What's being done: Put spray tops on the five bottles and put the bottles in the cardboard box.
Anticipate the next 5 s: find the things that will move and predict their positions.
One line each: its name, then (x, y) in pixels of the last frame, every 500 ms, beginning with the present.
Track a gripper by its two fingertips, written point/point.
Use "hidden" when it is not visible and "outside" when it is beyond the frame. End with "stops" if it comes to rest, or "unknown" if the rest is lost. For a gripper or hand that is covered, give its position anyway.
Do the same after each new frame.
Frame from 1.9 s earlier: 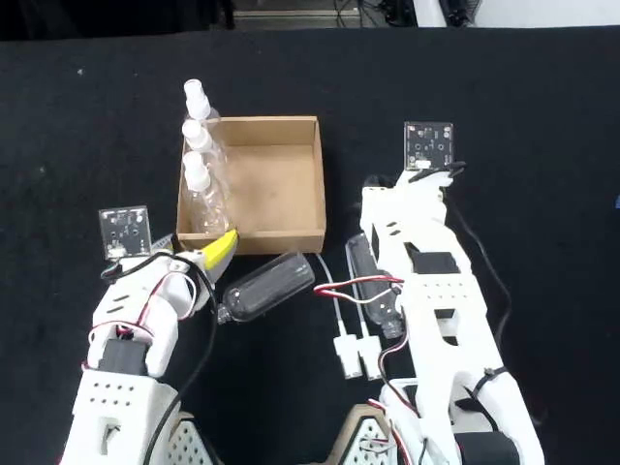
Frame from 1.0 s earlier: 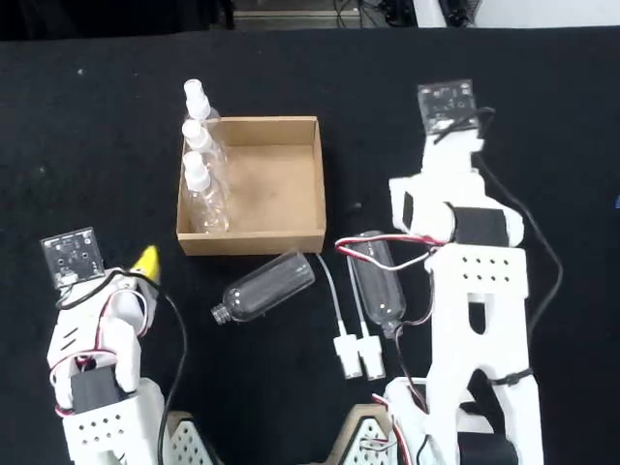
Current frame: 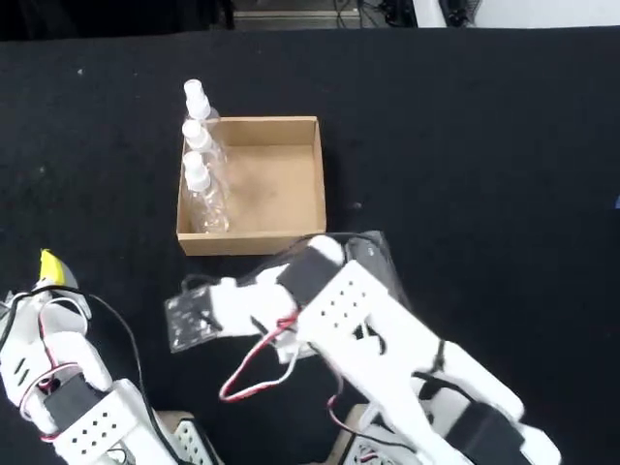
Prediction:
clear plastic bottle: (265, 288) (265, 288) hidden (278, 289) (290, 289) (297, 293) (330, 284) (478, 226) (559, 242) hidden hidden
white spray top with tube: (342, 329) hidden (346, 329) hidden hidden hidden (363, 333) stops
white spray top with tube: (364, 327) (364, 327) (364, 327) (372, 326) (375, 325) hidden hidden (376, 325) stops
left gripper: (8, 292)/(44, 249) (7, 293)/(41, 251) (7, 293)/(41, 251) (7, 293)/(41, 251) (7, 293)/(41, 251) (7, 293)/(41, 251) (18, 286)/(55, 248) (74, 256)/(127, 234) (182, 235)/(225, 264) (290, 237)/(308, 307) (331, 262)/(358, 309)
right gripper: (283, 316)/(281, 271) (271, 314)/(257, 265) (269, 310)/(265, 265) (270, 307)/(284, 270) (282, 307)/(300, 272) (286, 308)/(307, 275) (316, 295)/(343, 268) (460, 223)/(504, 221) (551, 233)/(586, 252) (579, 254)/(608, 280) (580, 255)/(609, 281)

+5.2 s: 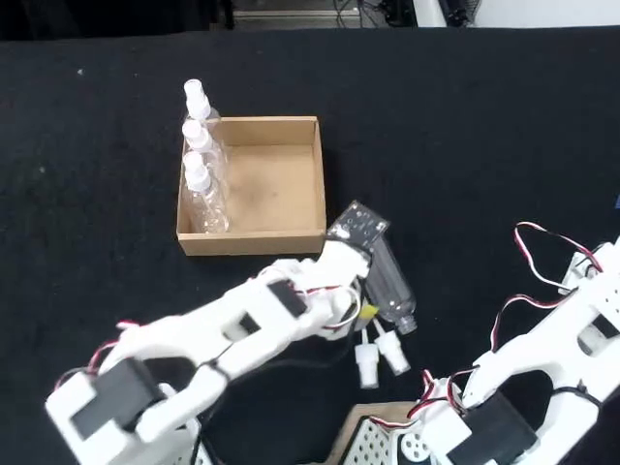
white spray top with tube: (363, 333) (355, 334) (344, 337) (333, 339) (321, 343) (295, 360) (280, 370) (279, 370) (275, 368) (271, 369) hidden
white spray top with tube: (378, 325) (390, 321) (384, 323) (377, 326) stops
left gripper: (348, 271)/(378, 309) (351, 284)/(377, 311) (341, 286)/(360, 304) (332, 288)/(344, 297) (316, 295)/(325, 301) (265, 301)/(285, 318) (256, 325)/(272, 359) (286, 358)/(287, 406) (302, 379)/(299, 417) (302, 388)/(302, 412) (289, 356)/(295, 377)

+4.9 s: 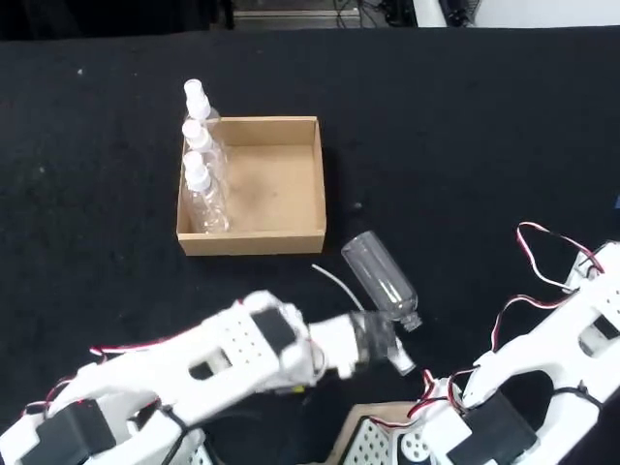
clear plastic bottle: hidden (534, 238) (438, 204) (363, 201) (341, 225) (336, 230) (332, 233) (332, 233) (335, 231) (347, 217) (331, 180)
white spray top with tube: hidden hidden (215, 166) (236, 93) (322, 129) (325, 134) (330, 141) (339, 160) (330, 197) (350, 189) (336, 149)
left gripper: (297, 370)/(299, 392) (252, 279)/(274, 296) (204, 124)/(246, 136) (220, 60)/(267, 67) (304, 99)/(350, 114) (309, 105)/(353, 120) (317, 112)/(359, 128) (329, 127)/(371, 143) (278, 135)/(337, 153) (121, 133)/(182, 125) (71, 191)/(118, 170)
right gripper: (582, 256)/(611, 282) (520, 218)/(558, 236) (418, 181)/(466, 185) (334, 173)/(388, 169) (312, 199)/(356, 190) (308, 205)/(349, 196) (305, 209)/(344, 201) (305, 209)/(347, 201) (306, 208)/(351, 199) (313, 194)/(374, 186) (300, 157)/(356, 149)

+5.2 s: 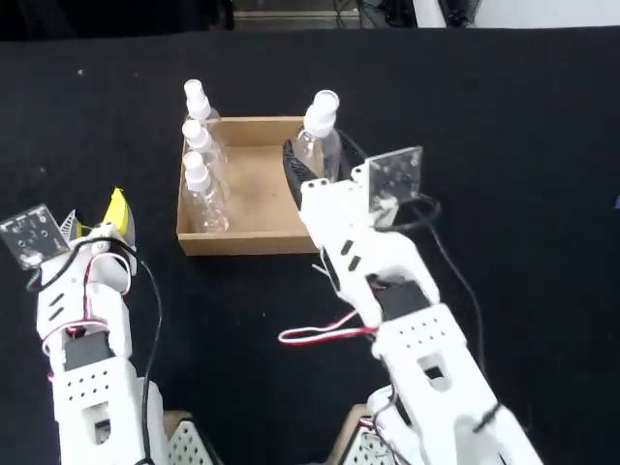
clear plastic bottle: (318, 164) (316, 160) (485, 149) (545, 173) (549, 186) (546, 195) (543, 204) (547, 205) stops
white spray top with tube: (320, 127) (319, 127) (503, 113) (574, 145) (576, 161) (568, 171) (562, 180) (569, 184) (562, 184) (562, 185) (567, 186)
right gripper: (288, 140)/(338, 130) (290, 134)/(341, 125) (465, 122)/(506, 130) (534, 146)/(570, 166) (540, 157)/(575, 181) (536, 165)/(575, 188) (534, 172)/(579, 195) (536, 175)/(583, 199) (533, 178)/(582, 199) (534, 180)/(581, 199) (539, 176)/(591, 200)

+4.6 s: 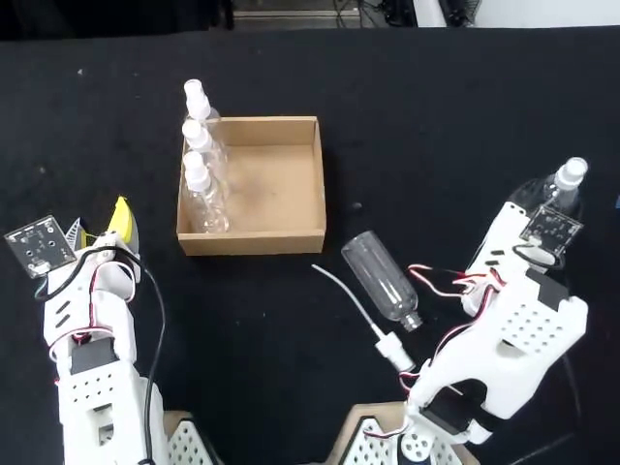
clear plastic bottle: (546, 209) (549, 210) (552, 210) (553, 210) (553, 210) (551, 208) (524, 183) (441, 125) (398, 123) (355, 120) (329, 122)
white spray top with tube: (563, 185) (568, 187) (573, 188) (575, 189) (575, 189) (572, 187) (540, 161) (456, 96) (414, 95) (371, 94) (347, 97)
right gripper: (534, 180)/(580, 200) (540, 175)/(593, 200) (546, 170)/(606, 201) (550, 167)/(614, 202) (550, 168)/(611, 201) (546, 167)/(596, 193) (517, 148)/(561, 166) (424, 95)/(480, 101) (381, 92)/(435, 97) (339, 90)/(390, 93) (315, 93)/(364, 96)

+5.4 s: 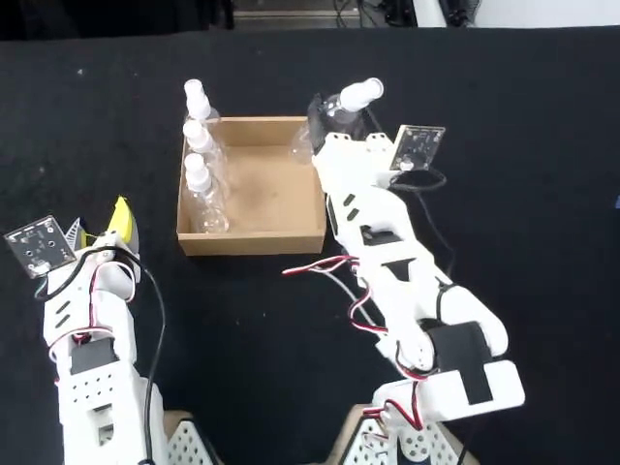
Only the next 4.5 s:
clear plastic bottle: (323, 127) (318, 141) (319, 144) (321, 144) (322, 144) (322, 144) (321, 136) (317, 135) (313, 136) (309, 137)
white spray top with tube: (351, 103) (345, 117) (342, 119) (343, 120) (342, 121) (343, 122) (343, 116) (336, 107) (327, 97) (319, 88)
right gripper: (318, 95)/(361, 104) (312, 109)/(355, 119) (310, 111)/(356, 117) (311, 111)/(359, 115) (311, 110)/(361, 115) (311, 111)/(362, 115) (311, 104)/(363, 107) (309, 105)/(355, 102) (306, 108)/(345, 98) (303, 111)/(335, 94)

